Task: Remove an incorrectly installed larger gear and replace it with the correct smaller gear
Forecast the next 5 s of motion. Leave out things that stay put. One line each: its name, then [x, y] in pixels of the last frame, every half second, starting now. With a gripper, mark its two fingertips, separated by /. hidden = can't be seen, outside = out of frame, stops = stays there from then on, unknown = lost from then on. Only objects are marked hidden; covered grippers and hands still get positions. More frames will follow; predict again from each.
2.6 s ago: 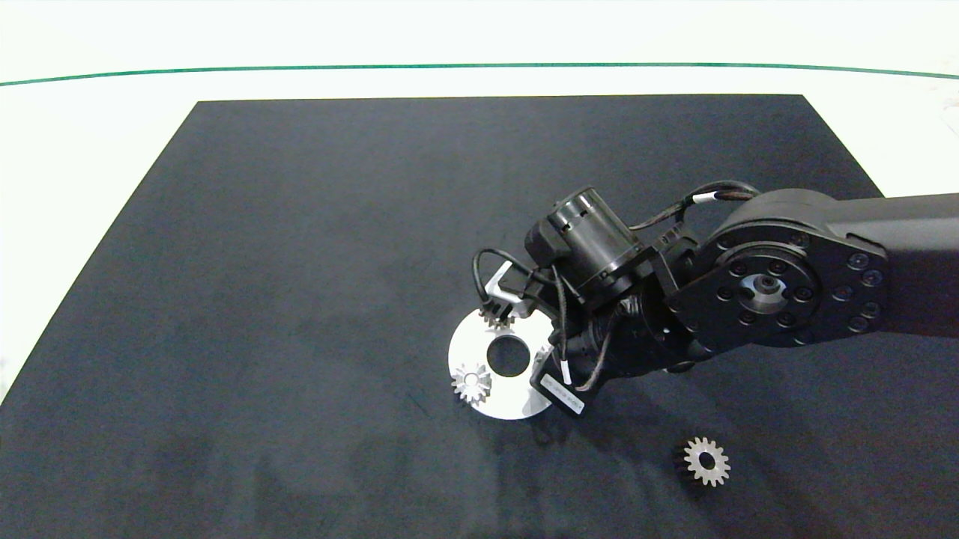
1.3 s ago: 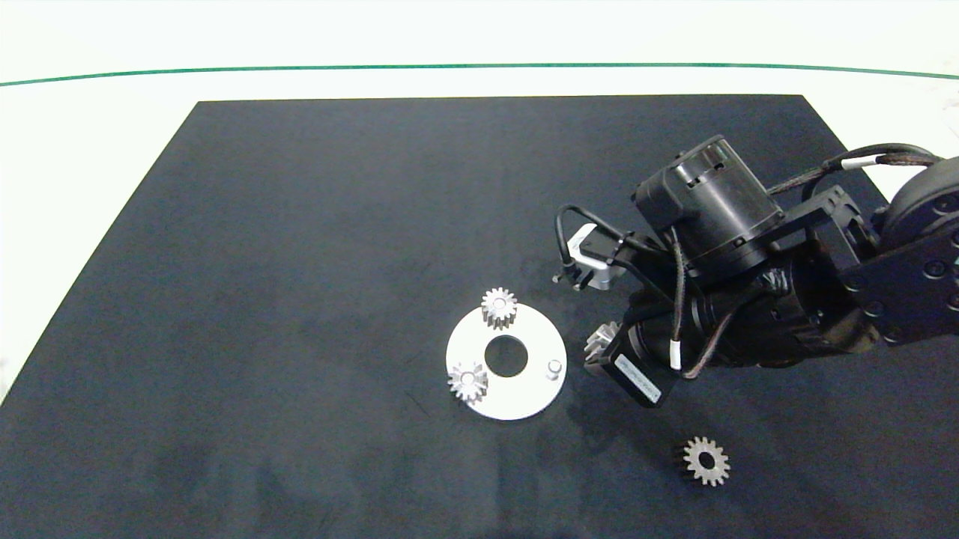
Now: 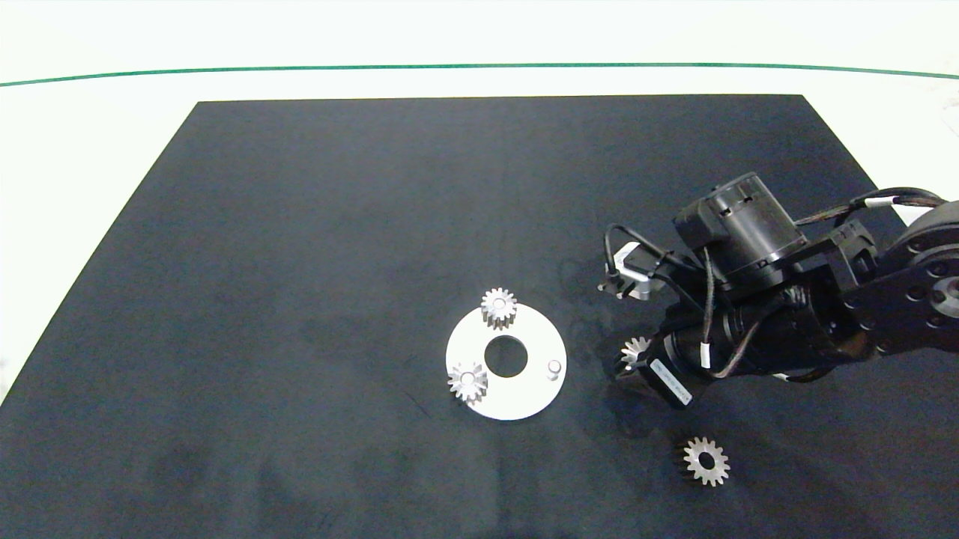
smaller silver gear: [706, 461] [706, 461] [706, 461] [706, 461] [706, 461] [705, 461] [705, 461] [697, 442] [669, 398] [626, 358] [590, 359]
robot's right gripper: [612, 381]/[663, 323] [649, 441]/[697, 362] [650, 483]/[697, 401] [663, 494]/[701, 420] [682, 487]/[711, 427] [680, 472]/[704, 427] [684, 469]/[700, 437] [692, 466]/[702, 445] [667, 408]/[678, 387] [614, 368]/[625, 347] [574, 361]/[585, 342]

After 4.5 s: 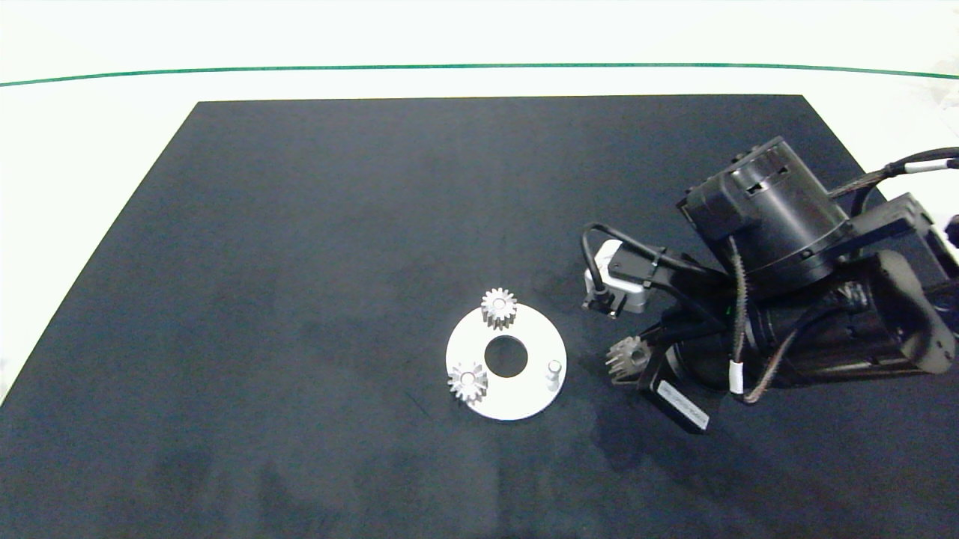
smaller silver gear: [628, 358] [592, 359] [569, 358] [564, 357] [557, 361] [554, 362] [554, 362] [555, 365] stops
robot's right gripper: [619, 368]/[629, 347] [576, 361]/[587, 341] [562, 365]/[574, 345] [555, 362]/[567, 343] [546, 366]/[559, 347] [545, 368]/[557, 349] [543, 367]/[556, 349] [545, 369]/[557, 351] [548, 373]/[560, 355] [532, 406]/[579, 333] [527, 397]/[575, 325]

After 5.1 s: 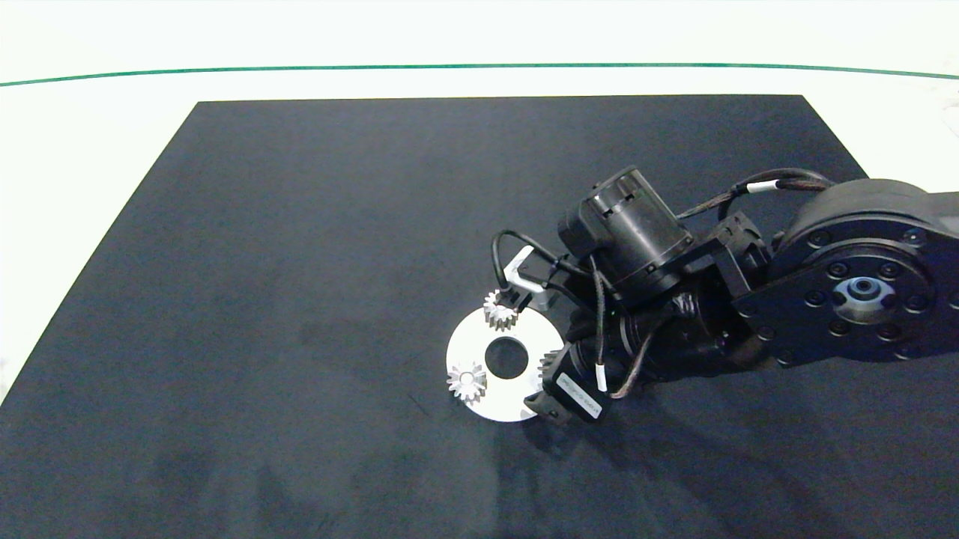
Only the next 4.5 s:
robot's right gripper: [527, 395]/[576, 322] [546, 369]/[599, 300] [549, 362]/[603, 296] [552, 365]/[605, 299] [554, 358]/[607, 294] [551, 356]/[605, 292] [549, 355]/[603, 291] [549, 357]/[602, 293] [549, 355]/[603, 292] [575, 358]/[631, 293]

